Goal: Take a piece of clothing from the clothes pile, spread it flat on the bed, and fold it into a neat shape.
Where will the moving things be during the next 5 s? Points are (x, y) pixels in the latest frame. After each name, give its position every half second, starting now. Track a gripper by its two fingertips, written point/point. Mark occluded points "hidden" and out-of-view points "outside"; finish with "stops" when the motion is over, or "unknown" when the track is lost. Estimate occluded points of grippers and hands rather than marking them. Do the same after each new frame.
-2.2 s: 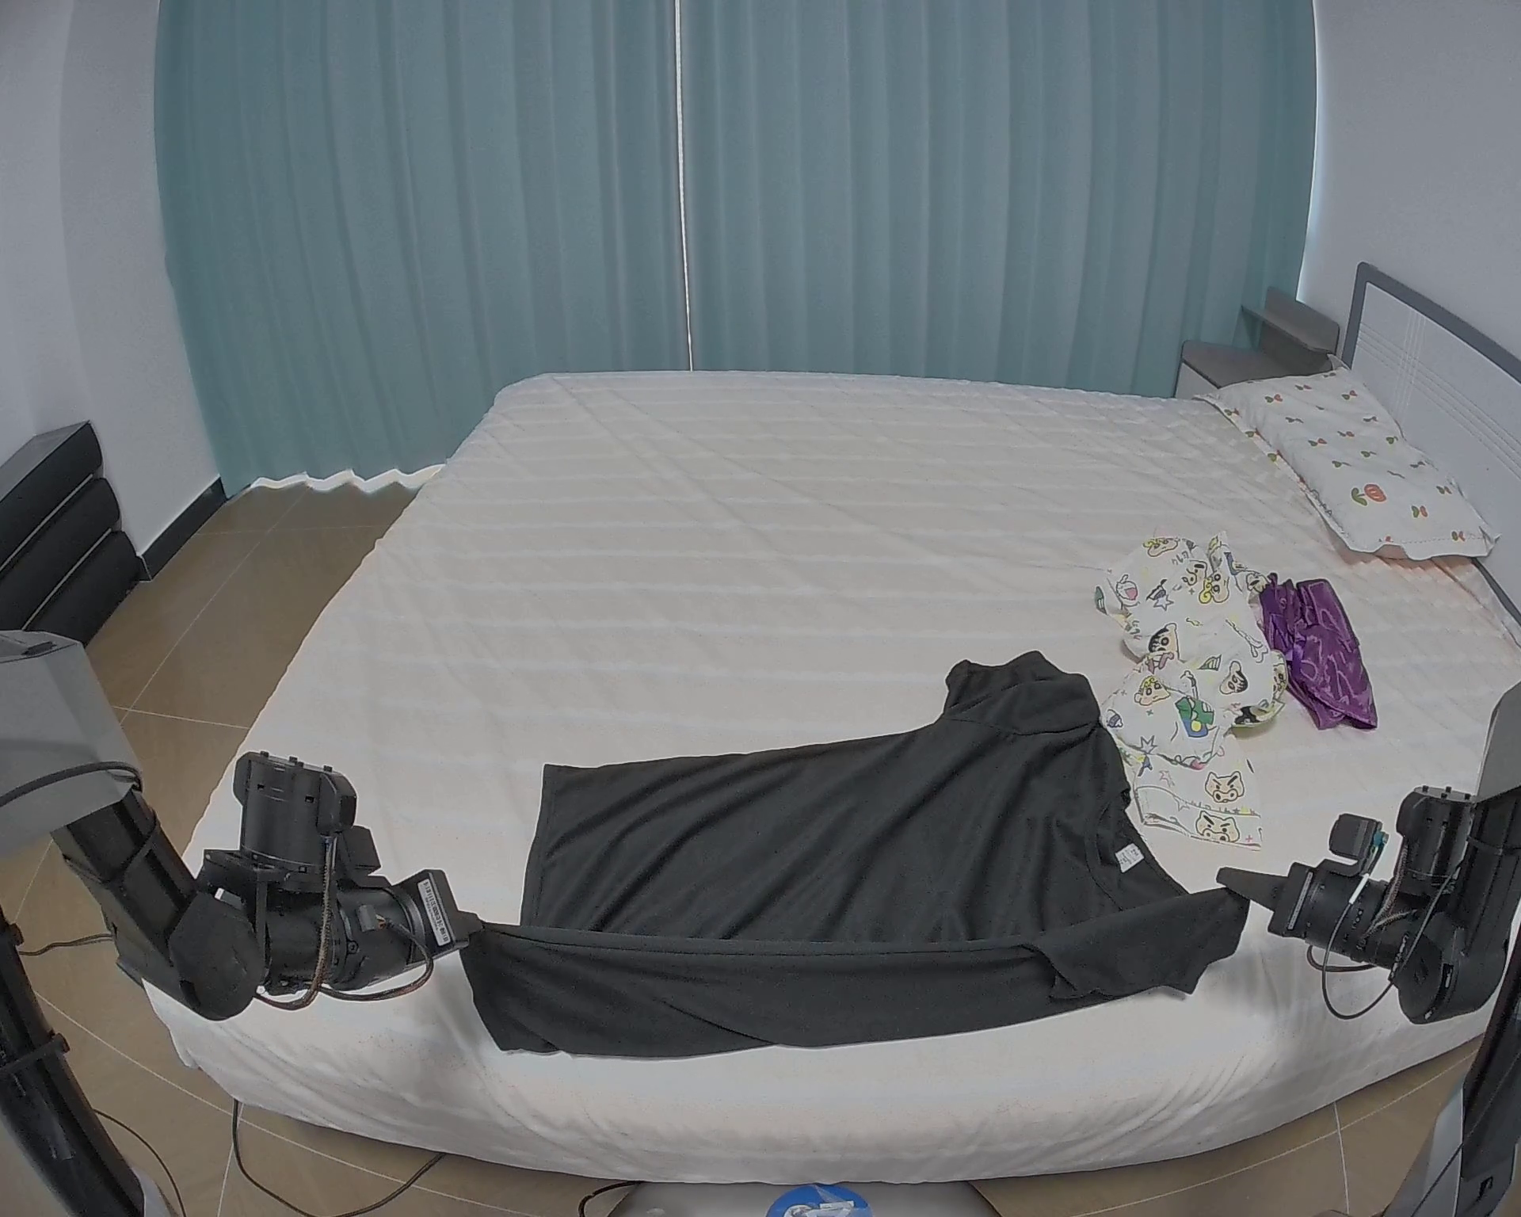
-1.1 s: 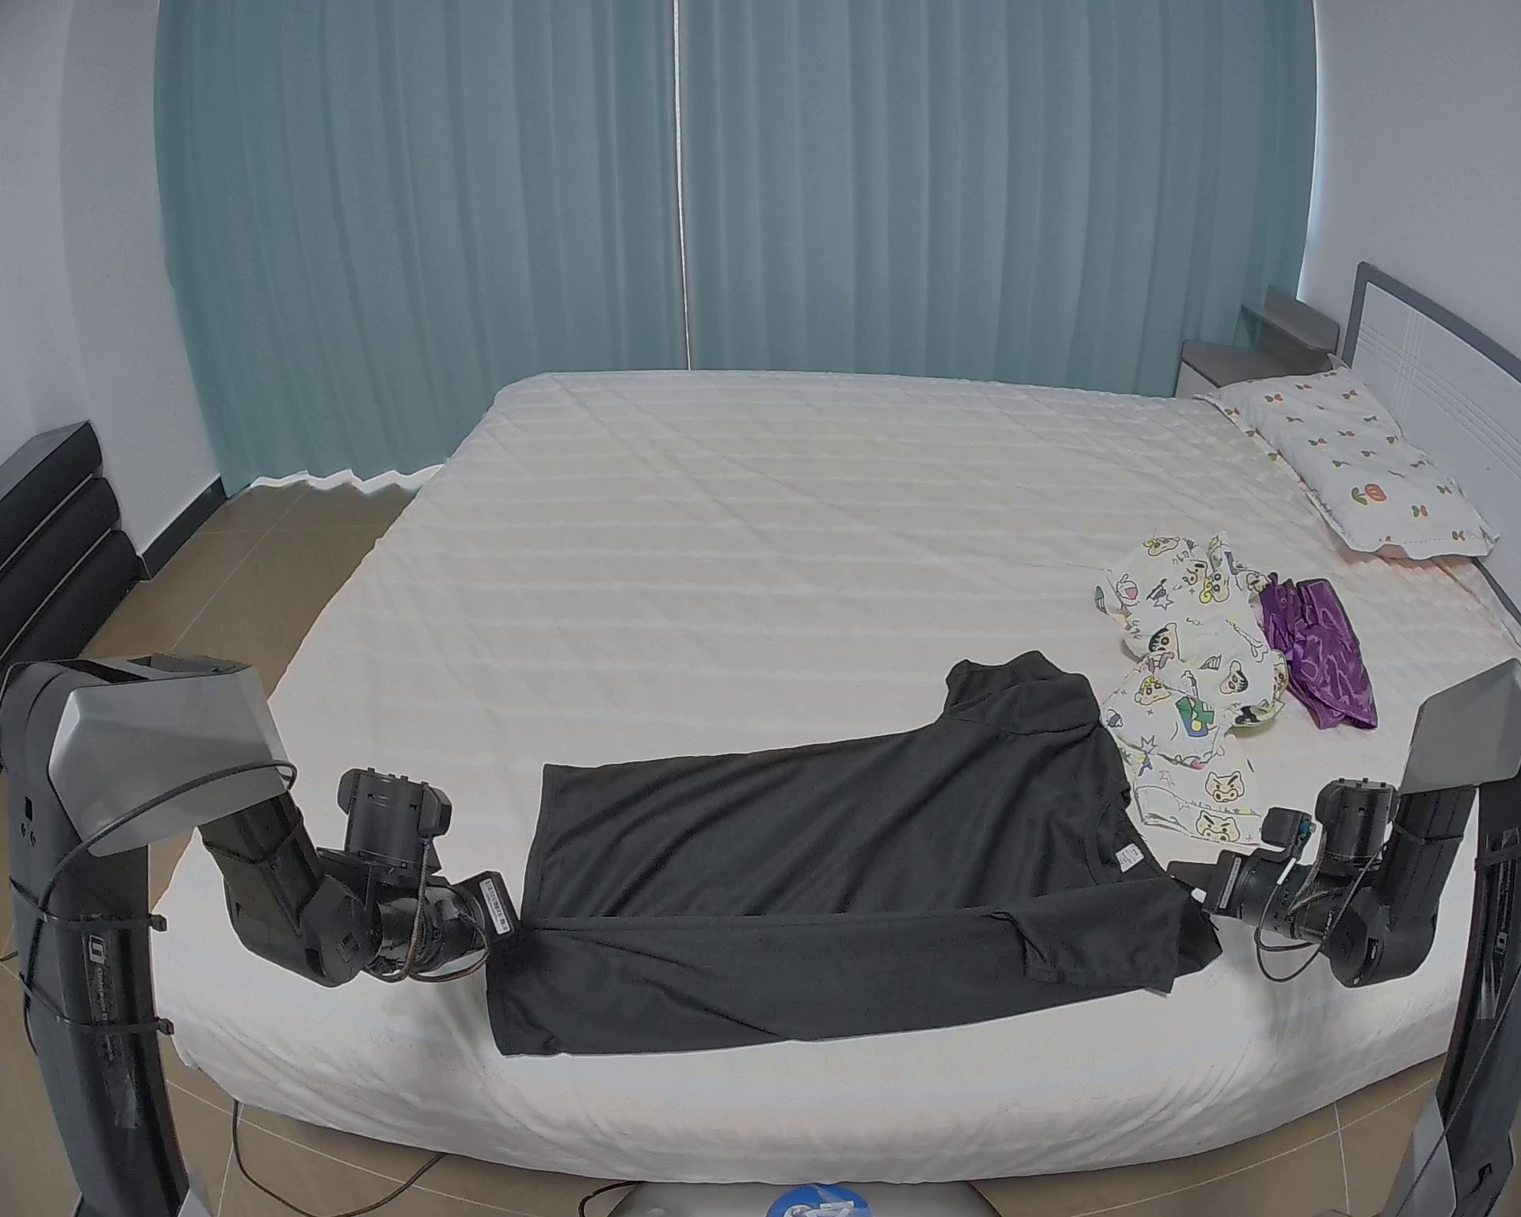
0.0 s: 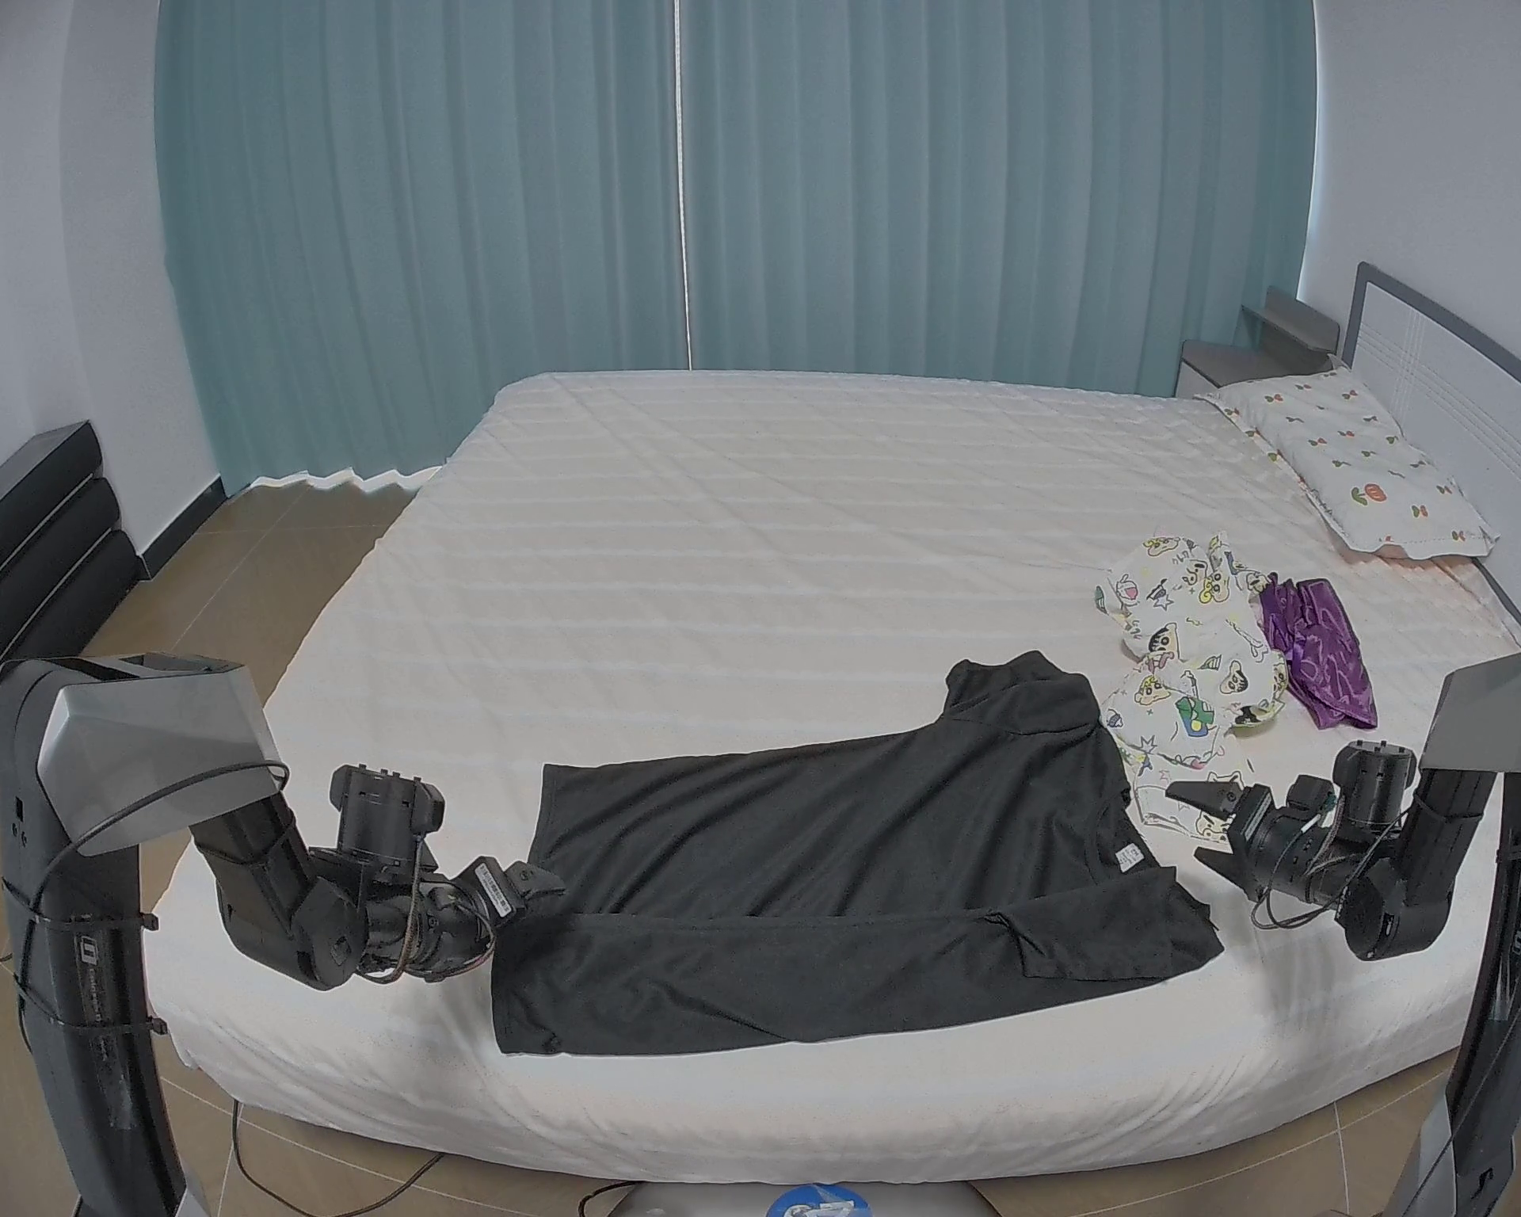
black T-shirt: (875, 882) (860, 879) (850, 866) (848, 839) (829, 837) (780, 841) (776, 886) (775, 903) stops
robot's left gripper: (485, 942)/(557, 882) (479, 936)/(549, 873) (479, 935)/(547, 872) (479, 935)/(547, 871) (480, 931)/(547, 866) (473, 913)/(534, 841) (443, 885)/(499, 807) (406, 787)/(468, 722) (434, 794)/(501, 747) (442, 802)/(510, 757) (467, 782)/(471, 779)
robot's right gripper: (1177, 778)/(1201, 842) (1171, 771)/(1188, 839) (1168, 775)/(1185, 843) (1167, 776)/(1185, 843) (1167, 777)/(1185, 844) (1167, 779)/(1184, 846) (1165, 782)/(1184, 849) (1161, 784)/(1180, 851) (1152, 792)/(1175, 855) (1149, 792)/(1172, 854) (1104, 757)/(1138, 818)

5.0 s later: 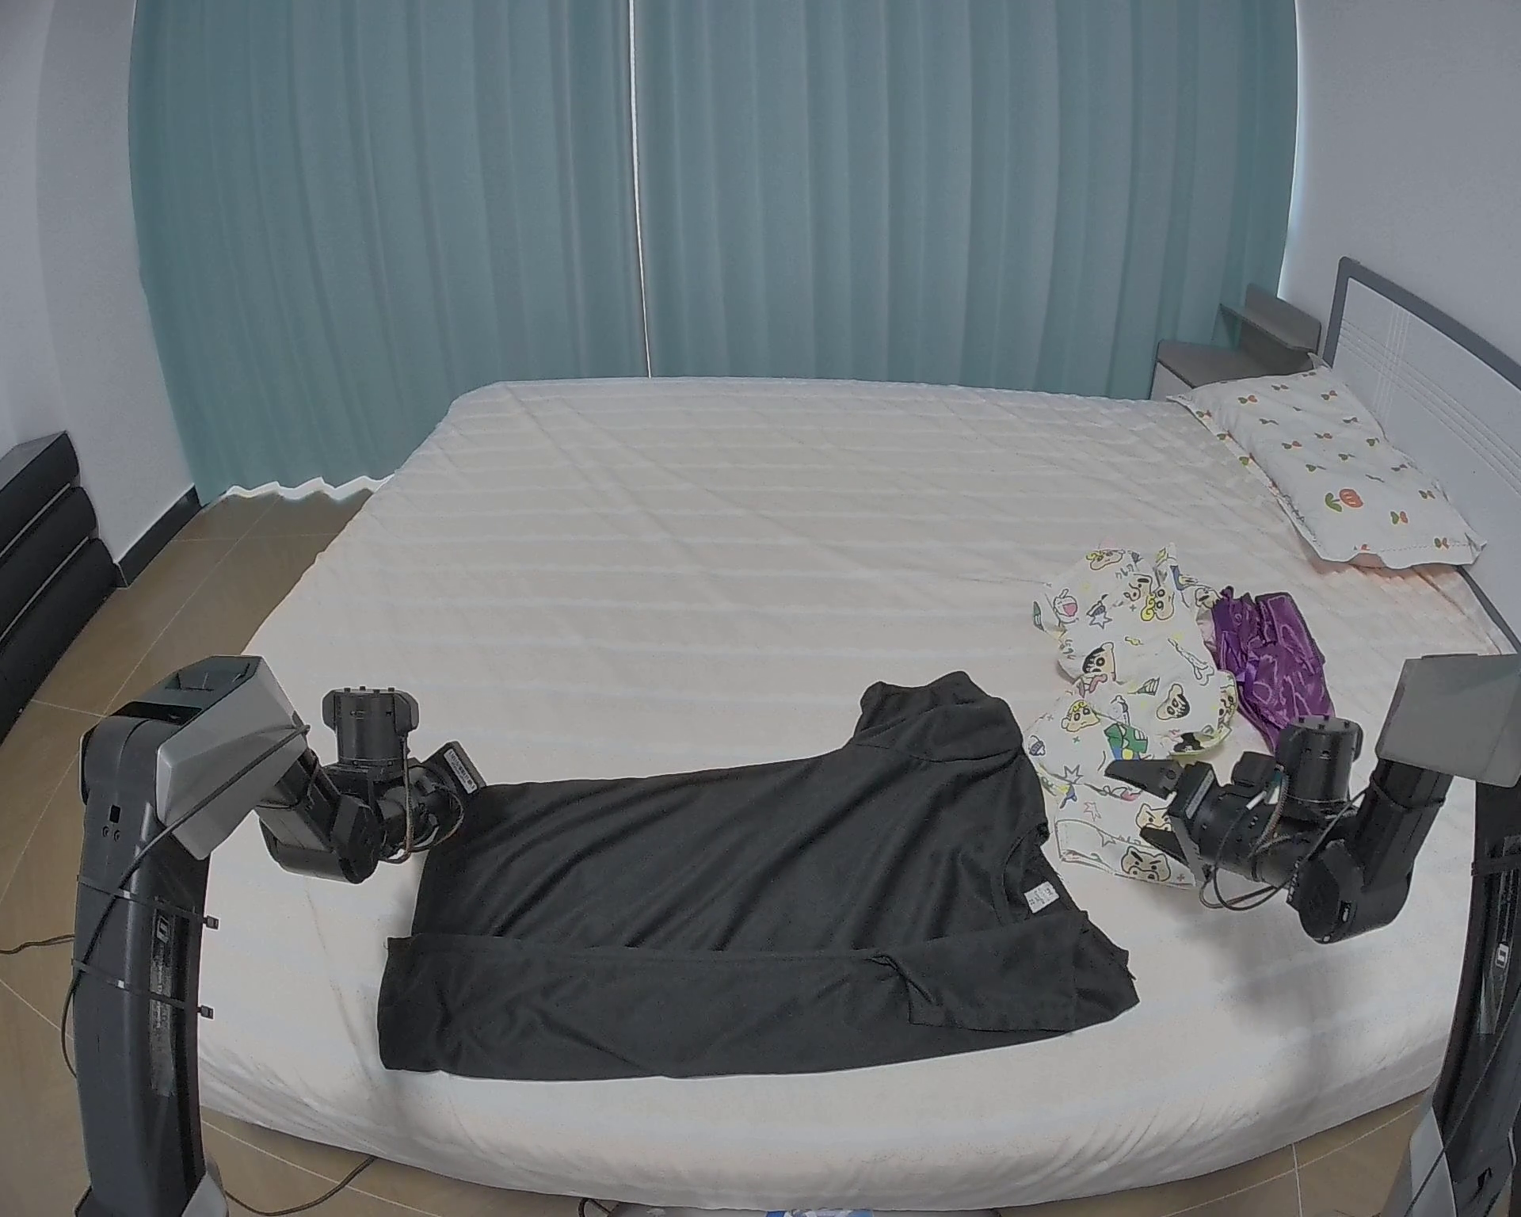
black T-shirt: (775, 903) (773, 902) (770, 900) (769, 898) (767, 897) (766, 896) (757, 888) (750, 881) stops
robot's left gripper: (467, 782)/(471, 779) (450, 773)/(454, 769) (444, 764)/(448, 760) (441, 765)/(445, 761) (438, 761)/(441, 757) (428, 756)/(432, 751) (409, 734)/(412, 729) (395, 721)/(398, 716) (379, 711)/(382, 706) stops
robot's right gripper: (1104, 757)/(1138, 818) (1012, 688)/(1075, 734) (977, 666)/(1047, 698) (958, 680)/(1028, 708) (999, 686)/(1002, 688) (1005, 672)/(1009, 674) (1021, 647)/(1025, 650) (1024, 627)/(1028, 629) (1013, 626)/(1016, 628) (1025, 628)/(1028, 631) (1043, 657)/(1047, 659)

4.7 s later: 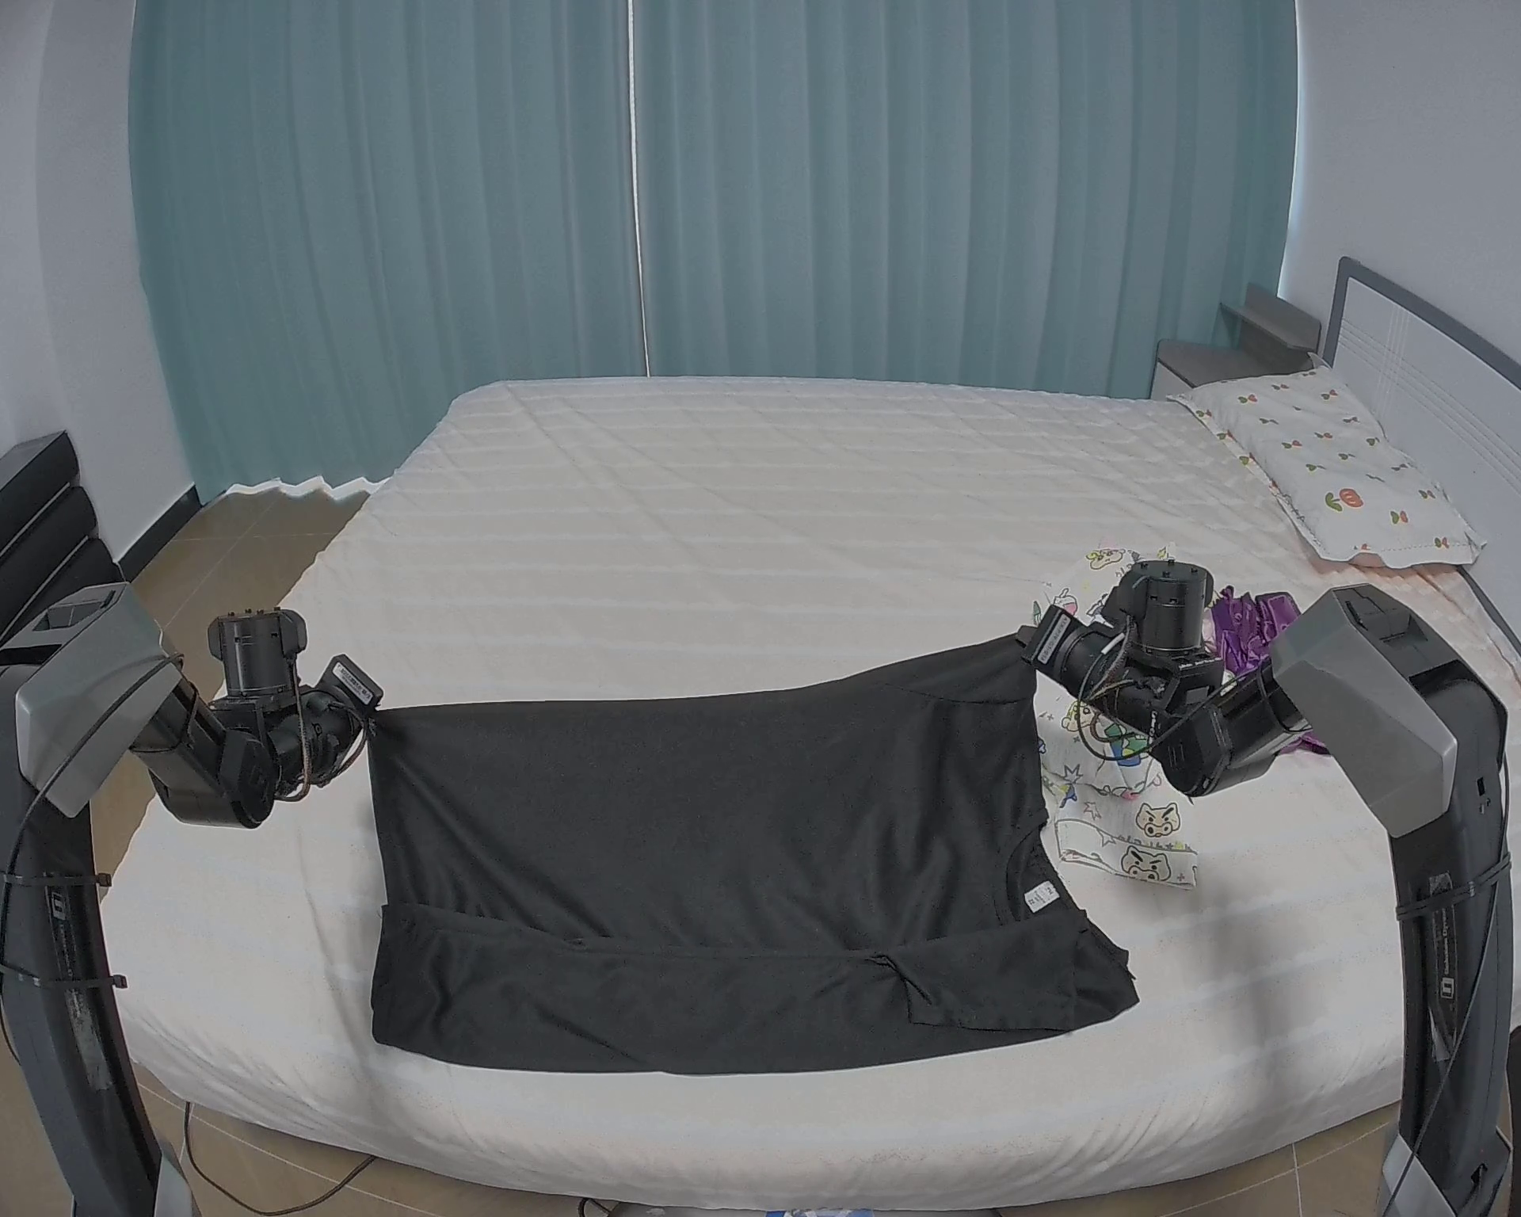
black T-shirt: (741, 870) (740, 889) (743, 924) (751, 942) stops
robot's left gripper: (371, 705)/(374, 700) (375, 729)/(378, 725) (379, 803)/(383, 800) (390, 884)/(394, 882) (400, 915)/(416, 909) (359, 925)/(426, 870) (352, 867)/(395, 788) (356, 874)/(400, 795) stops
robot's right gripper: (1033, 630)/(1036, 632) (1047, 673)/(1051, 675) (1066, 760)/(1070, 761) (1063, 847)/(1067, 847) (1044, 877)/(1060, 878) (1025, 808)/(1101, 820) (962, 789)/(1040, 807) (968, 808)/(1031, 826) (1016, 797)/(1020, 798) (972, 758)/(1050, 782) (873, 771)/(964, 782)

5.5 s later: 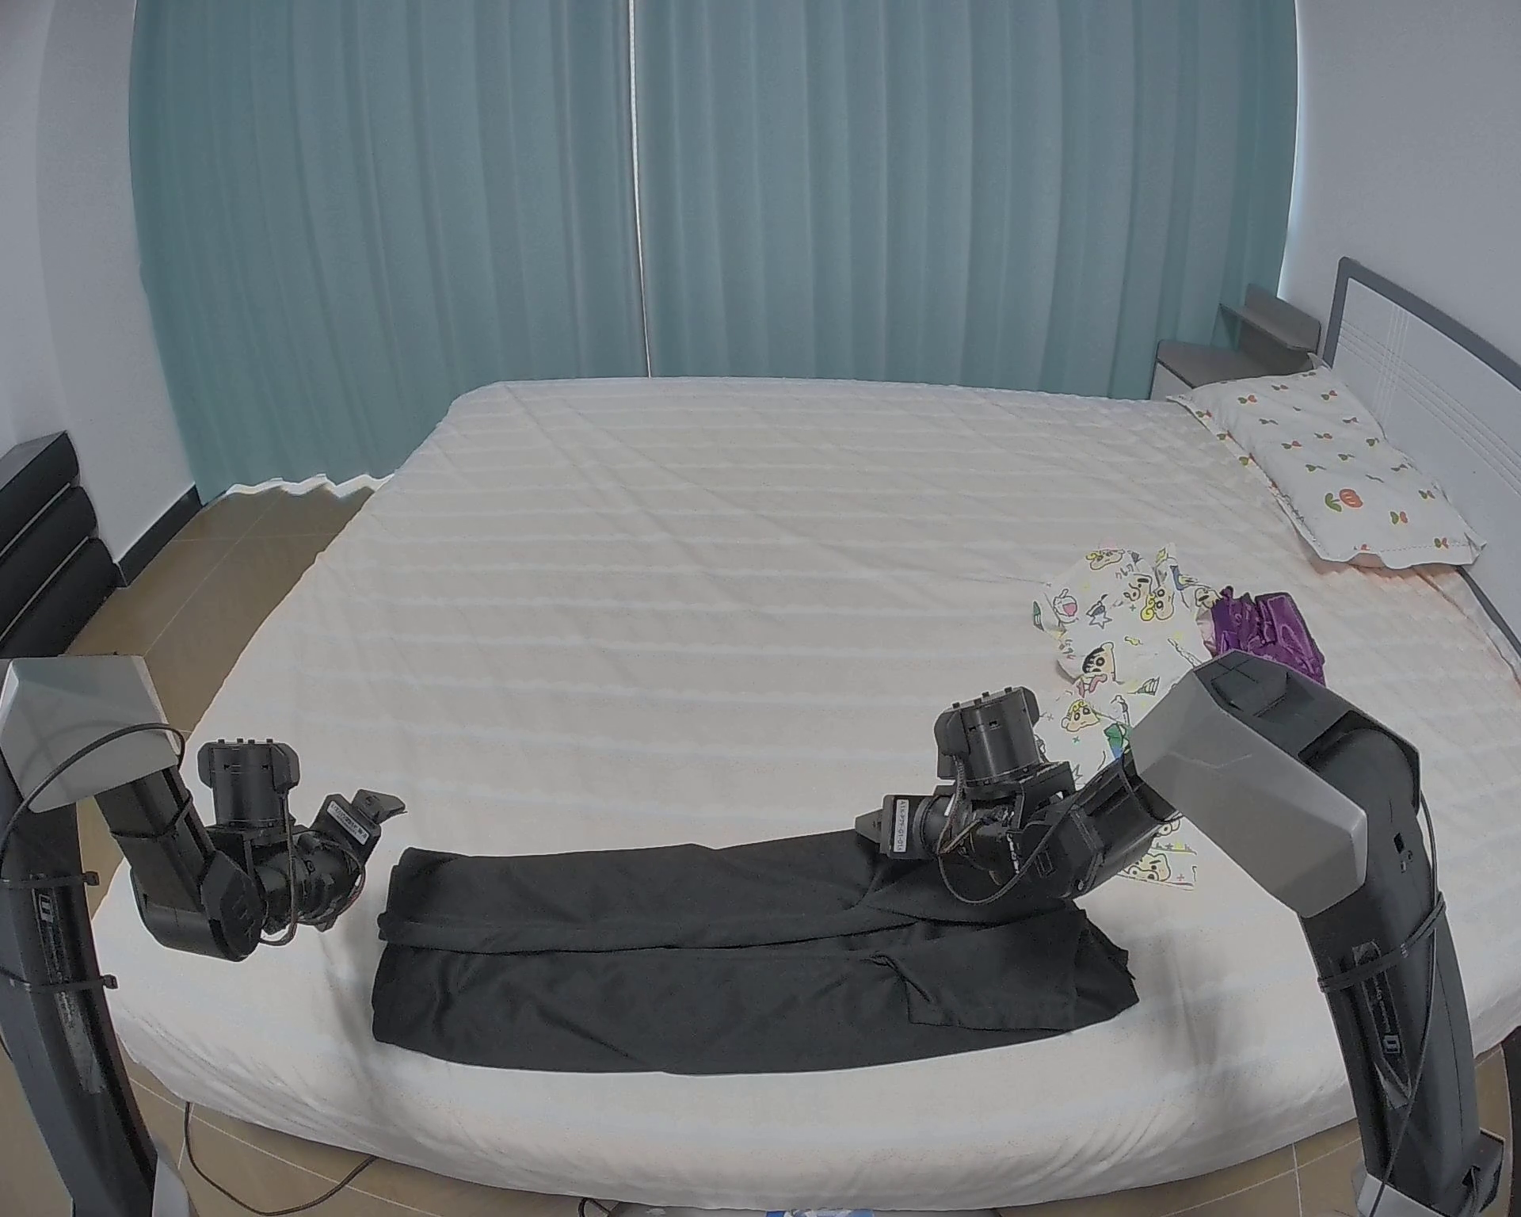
robot's left gripper: (357, 885)/(401, 806) (357, 885)/(401, 807) (357, 885)/(401, 807) (357, 885)/(401, 806) (357, 885)/(401, 806) (357, 886)/(402, 808) (370, 875)/(432, 813) (407, 864)/(450, 834) (400, 843)/(404, 840) (378, 850)/(405, 823) (392, 842)/(451, 765)
robot's right gripper: (873, 814)/(920, 815) (891, 812)/(896, 812) (843, 822)/(937, 820) (886, 819)/(891, 819) (870, 802)/(878, 802) (830, 783)/(924, 788) (951, 809)/(1039, 844) (1036, 810)/(1096, 871) (1049, 813)/(1107, 875) stops

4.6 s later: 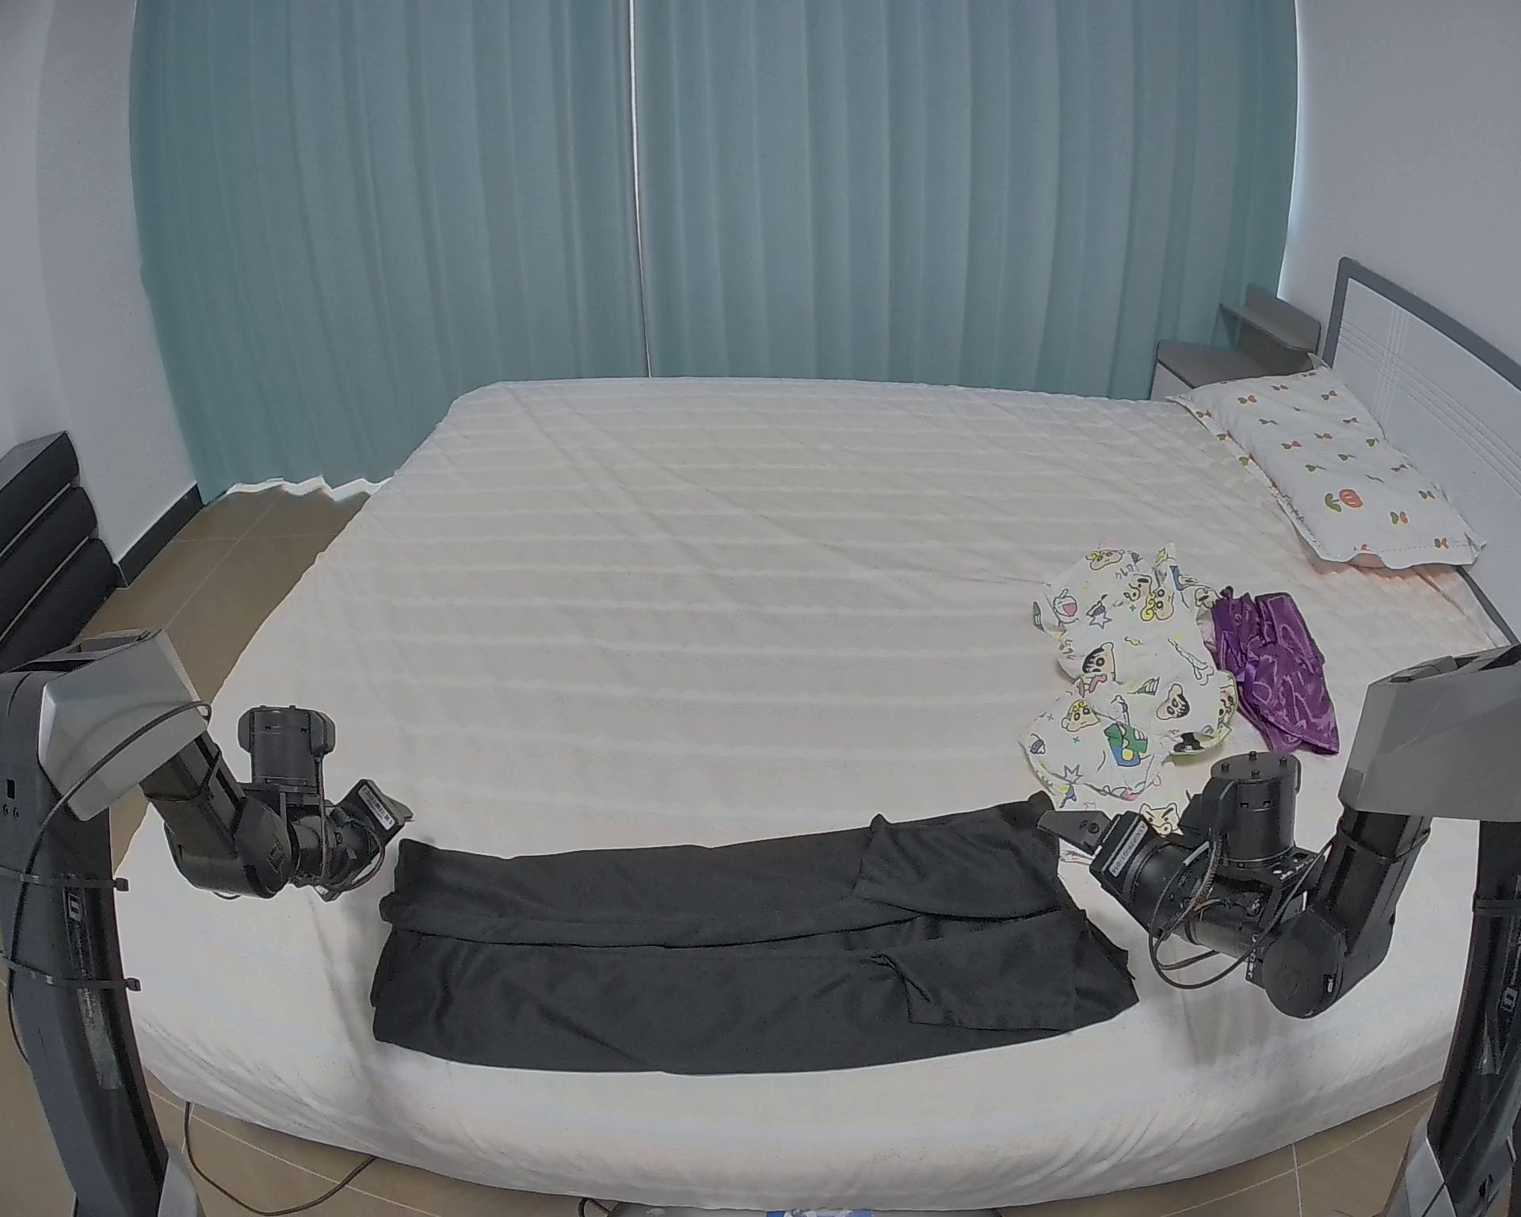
black T-shirt: (751, 946) (751, 946) (751, 946) (751, 946) (751, 946) (751, 946) (751, 913) (751, 910) (751, 910) (751, 910) (729, 910)
robot's left gripper: (366, 859)/(414, 807) (417, 846)/(478, 767) (470, 913)/(545, 846) (447, 964)/(530, 907) (366, 904)/(451, 862) (355, 924)/(437, 894) (369, 890)/(449, 860) (403, 884)/(484, 862) (393, 891)/(477, 873) (438, 896)/(459, 892) (409, 890)/(416, 888)
robot's right gripper: (1049, 815)/(1107, 877) (1050, 820)/(1108, 881) (1050, 824)/(1108, 885) (1049, 828)/(1107, 888) (1050, 832)/(1108, 892) (1049, 835)/(1107, 894) (1047, 842)/(1105, 900) stops

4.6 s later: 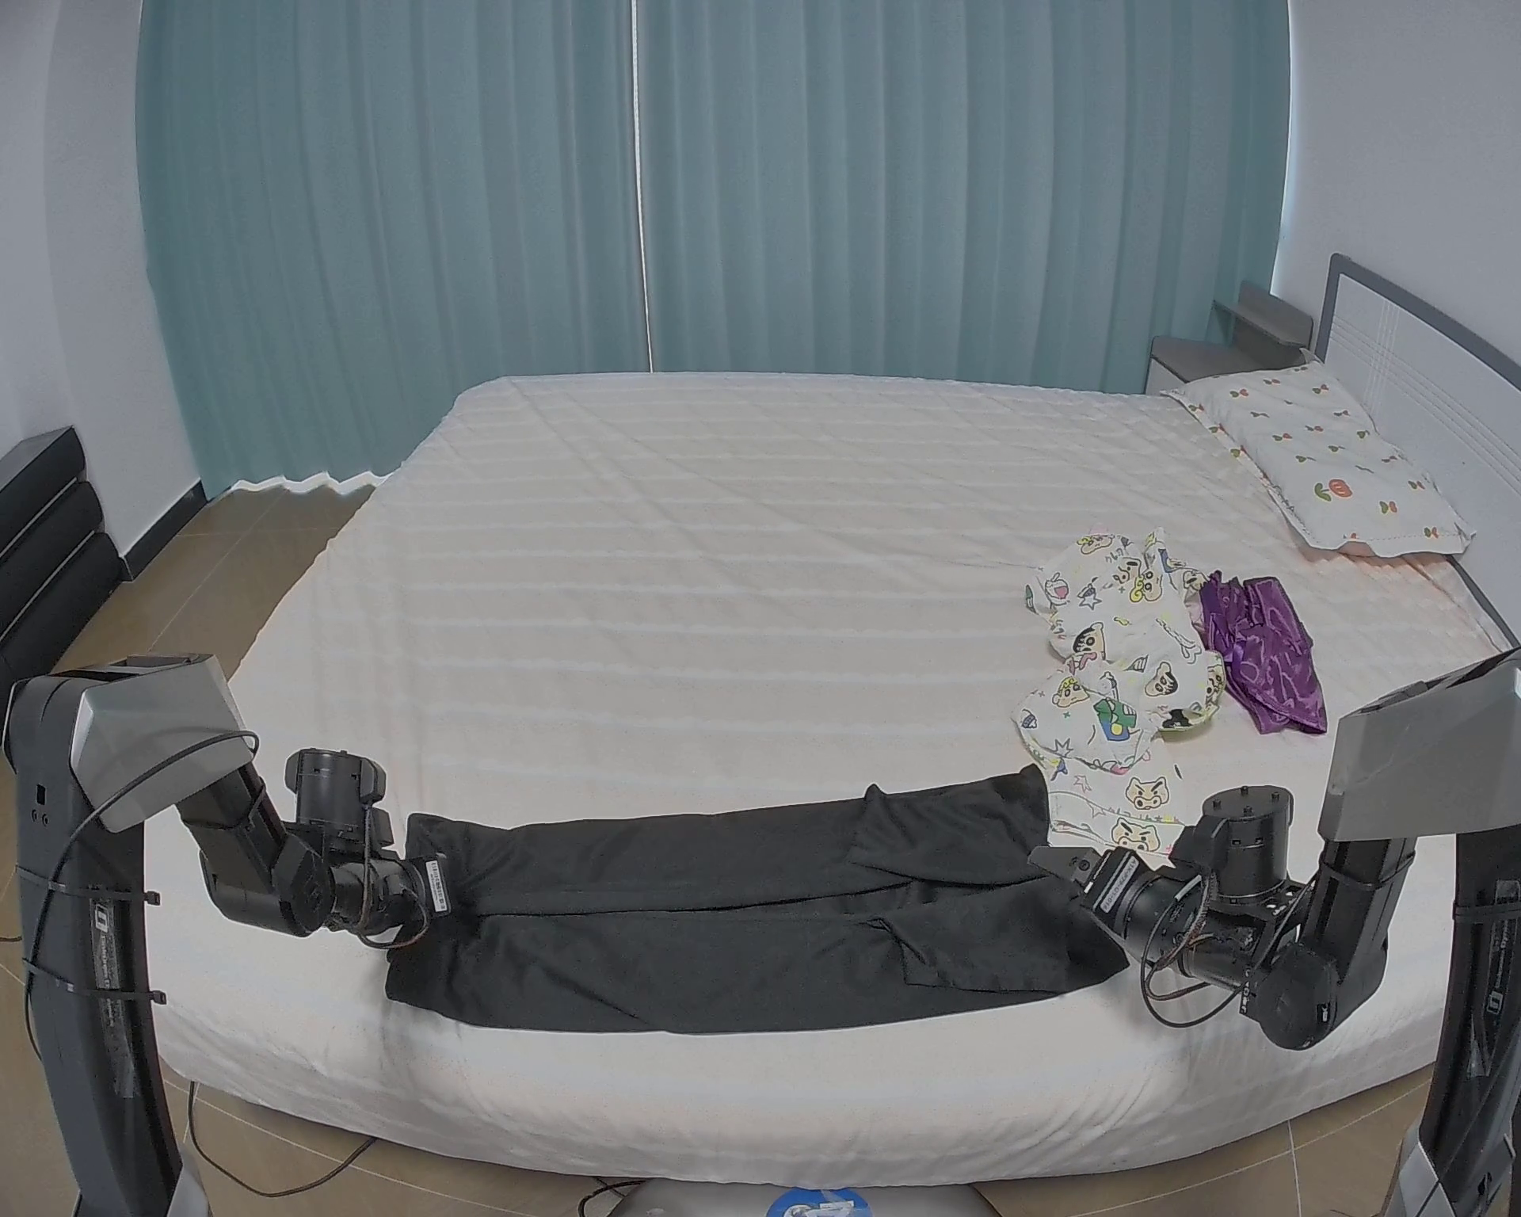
black T-shirt: (751, 910) (724, 910) (696, 910) (673, 906) (661, 890) (658, 883) (656, 884) (608, 883) (565, 883) (546, 888) (551, 884)
robot's left gripper: (441, 895)/(449, 894) (397, 884)/(404, 882) (341, 868)/(347, 865) (311, 859)/(317, 856) (305, 846)/(311, 843) (343, 823)/(349, 818) (419, 810)/(426, 806) (509, 807)/(517, 804) (587, 796)/(596, 793) (625, 790)/(649, 779) (589, 814)/(679, 755)

